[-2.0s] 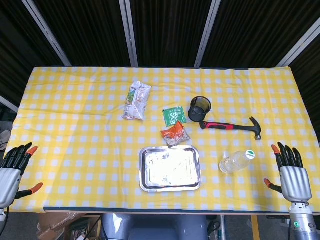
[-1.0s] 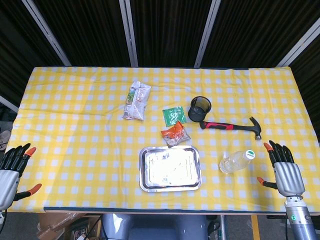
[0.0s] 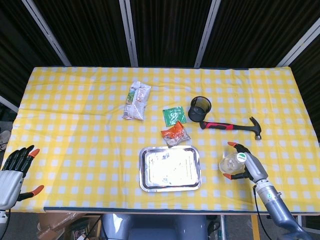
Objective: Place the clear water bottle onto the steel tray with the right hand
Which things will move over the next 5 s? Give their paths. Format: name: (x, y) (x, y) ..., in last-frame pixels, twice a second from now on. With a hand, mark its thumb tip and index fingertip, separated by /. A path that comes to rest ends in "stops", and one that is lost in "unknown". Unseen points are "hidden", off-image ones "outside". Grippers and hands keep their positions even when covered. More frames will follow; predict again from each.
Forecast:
clear water bottle: (232, 163) (232, 164) (228, 163) (217, 164) (203, 167) (200, 164) (207, 160) (204, 161) (208, 159) (216, 154) (218, 155)
left robot hand: (43, 186)/(39, 149) (46, 187)/(42, 151) (44, 187)/(41, 150) (42, 186)/(37, 149) (42, 185)/(37, 149) (42, 185)/(36, 149) (41, 185)/(35, 148) (39, 185)/(32, 148) (39, 185)/(32, 148) (38, 185)/(30, 148) (37, 185)/(29, 148)
right robot hand: (223, 175)/(228, 143) (220, 173)/(222, 158) (216, 169)/(218, 159) (206, 170)/(207, 160) (191, 173)/(193, 163) (188, 170)/(190, 160) (193, 167)/(195, 156) (190, 169)/(193, 159) (194, 168)/(196, 158) (201, 161)/(203, 151) (202, 164)/(205, 154)

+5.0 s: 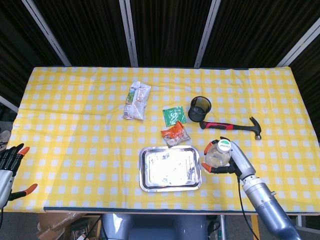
clear water bottle: (218, 155) (205, 164) (188, 169) (175, 171) (209, 161) (221, 161) (178, 169) (211, 159) (232, 160) (194, 164) (175, 165)
right robot hand: (202, 164)/(205, 154) (191, 172)/(194, 163) (174, 175)/(176, 164) (162, 179)/(164, 168) (195, 167)/(197, 157) (206, 166)/(208, 157) (164, 176)/(166, 166) (197, 164)/(201, 155) (217, 164)/(220, 157) (181, 170)/(183, 161) (162, 171)/(164, 161)

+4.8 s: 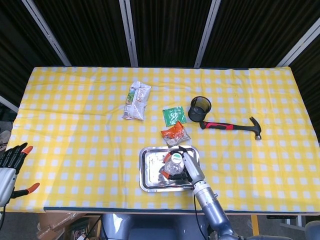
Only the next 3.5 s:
clear water bottle: (174, 166) (175, 164) (177, 164) (176, 169) stops
right robot hand: (161, 172)/(163, 162) (162, 170)/(165, 160) (165, 171)/(167, 162) (164, 179)/(166, 156) (167, 181)/(170, 148) (186, 186)/(188, 151) (221, 192)/(219, 157) (262, 179)/(267, 147)

